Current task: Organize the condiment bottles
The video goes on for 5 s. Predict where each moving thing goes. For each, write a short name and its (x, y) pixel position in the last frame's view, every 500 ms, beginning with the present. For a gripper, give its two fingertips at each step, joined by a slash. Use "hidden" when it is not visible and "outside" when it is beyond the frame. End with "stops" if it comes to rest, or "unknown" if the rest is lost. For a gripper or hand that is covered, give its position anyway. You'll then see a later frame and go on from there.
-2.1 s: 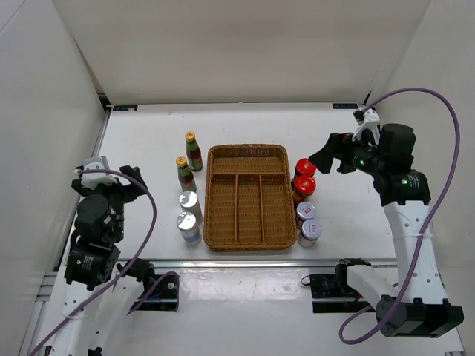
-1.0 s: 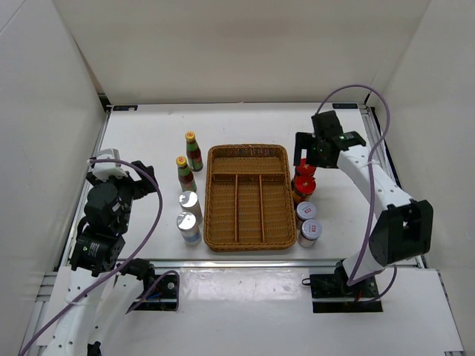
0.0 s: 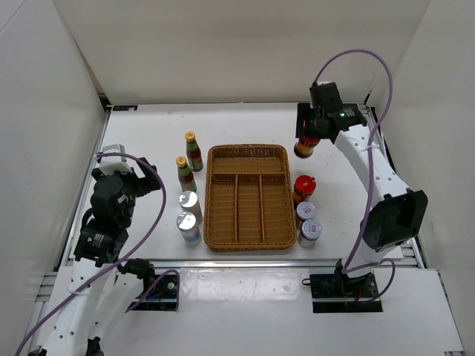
red-lidded sauce jar: (307, 144) (270, 167) (278, 190) stops
red-lidded sauce jar: (303, 191) (303, 191) (303, 191) (303, 191) (303, 191) (301, 183) (302, 174) (300, 170) (300, 168) (303, 164) (313, 154)
robot's right gripper: (300, 133)/(319, 133) (262, 160)/(281, 154) (271, 181)/(288, 177) (271, 168)/(296, 162) (299, 174)/(326, 175) (292, 173)/(317, 176) (304, 173)/(330, 178) (308, 163)/(334, 169) (292, 156)/(316, 159) (294, 163)/(313, 164) (310, 141)/(333, 142)

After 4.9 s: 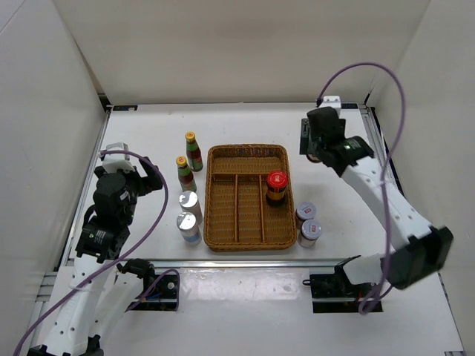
red-lidded sauce jar: (317, 147) (299, 185) (286, 212) (280, 223) stops
white-lidded small jar: (304, 215) (304, 215) hidden (304, 215) (304, 215) (304, 215) (304, 215) (321, 195) (277, 157) (250, 174) (244, 179)
robot's right gripper: (308, 144)/(331, 145) (289, 185)/(311, 179) (275, 210)/(294, 205) (269, 216)/(291, 209) (293, 186)/(322, 184) (296, 197)/(322, 199) (295, 207)/(313, 208) (315, 190)/(334, 194) (277, 138)/(297, 138) (239, 171)/(256, 166) (234, 169)/(249, 164)

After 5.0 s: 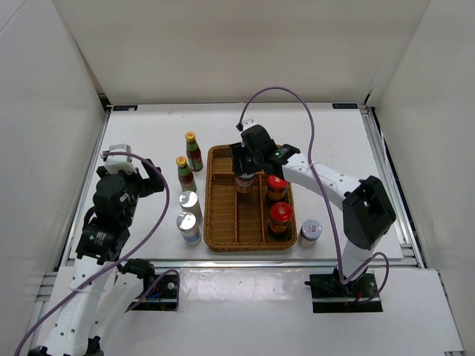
white-lidded small jar: (244, 179) (250, 186) stops
white-lidded small jar: (310, 233) (310, 233) (310, 233) (310, 233) (310, 233) (310, 233) (310, 234) (318, 227) (315, 196) (279, 189) (256, 209)
robot's right gripper: (234, 169)/(249, 164) (242, 180)/(257, 175) (241, 182)/(258, 177) (261, 149)/(289, 144) (302, 220)/(329, 222) (299, 219)/(323, 225) (305, 226)/(322, 233) (316, 221)/(334, 229) (316, 188)/(335, 195) (276, 178)/(295, 176) (250, 203)/(268, 196)

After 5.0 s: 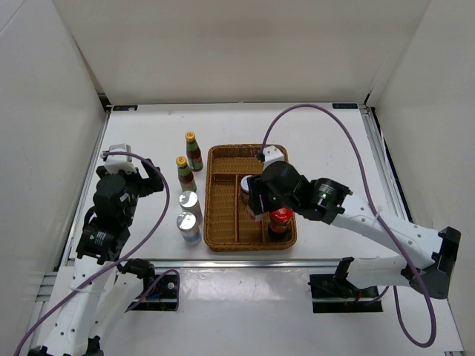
white-lidded small jar: (257, 208) (251, 221) stops
silver-capped white shaker: (191, 207) (191, 207) (191, 207) (191, 207) (191, 207) (191, 207) (191, 207) (192, 205) (209, 166) (226, 126) (260, 148)
robot's left gripper: (129, 171)/(157, 167) (131, 171)/(159, 167) (138, 171)/(166, 170) (158, 176)/(184, 174) (170, 175)/(193, 171) (178, 178)/(201, 175) (175, 193)/(198, 189) (178, 200)/(197, 197) (177, 179)/(196, 177) (212, 109)/(232, 109) (258, 135)/(274, 138)
robot's right gripper: (250, 201)/(268, 195) (243, 214)/(260, 208) (240, 220)/(260, 212) (251, 190)/(279, 180) (303, 204)/(333, 195) (319, 212)/(349, 203) (320, 215)/(350, 206) (327, 210)/(357, 203) (319, 213)/(348, 204) (324, 212)/(353, 204) (326, 212)/(355, 204)

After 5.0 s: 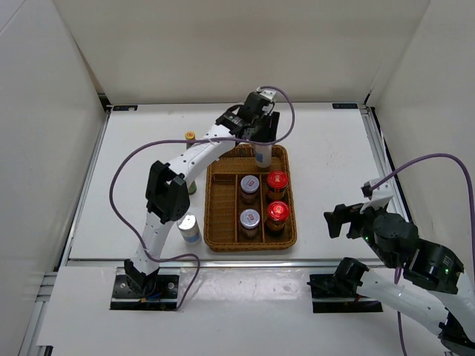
silver-capped white shaker: (189, 228) (189, 228) (189, 228) (189, 228) (189, 228) (190, 222) (195, 208) (228, 151) (234, 151) stops
robot's left gripper: (258, 136)/(274, 139) (263, 139)/(278, 142) (259, 135)/(280, 140) (203, 124)/(231, 129) (181, 200)/(207, 200) (175, 223)/(199, 218) (184, 202)/(203, 199) (222, 133)/(241, 133) (228, 147)/(245, 148) (221, 143)/(244, 143) (178, 130)/(207, 129)

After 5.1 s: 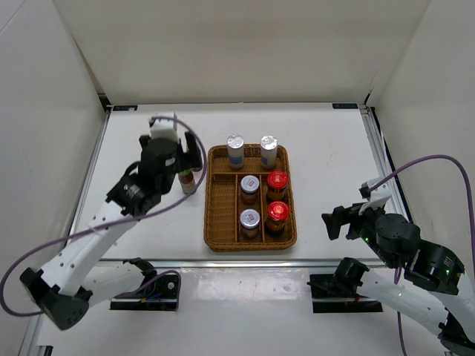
yellow-capped sauce bottle: (186, 176) (186, 176) (186, 176) (189, 170) (196, 165) (214, 190) (222, 186) (225, 181) stops
robot's left gripper: (167, 150)/(196, 149) (172, 166)/(198, 164) (171, 161)/(192, 157) (174, 163)/(185, 162) (189, 146)/(201, 146) (208, 174)/(219, 175) (219, 169)/(229, 170) (213, 161)/(238, 163) (189, 130)/(216, 127) (178, 128)/(202, 125) (187, 137)/(197, 136)

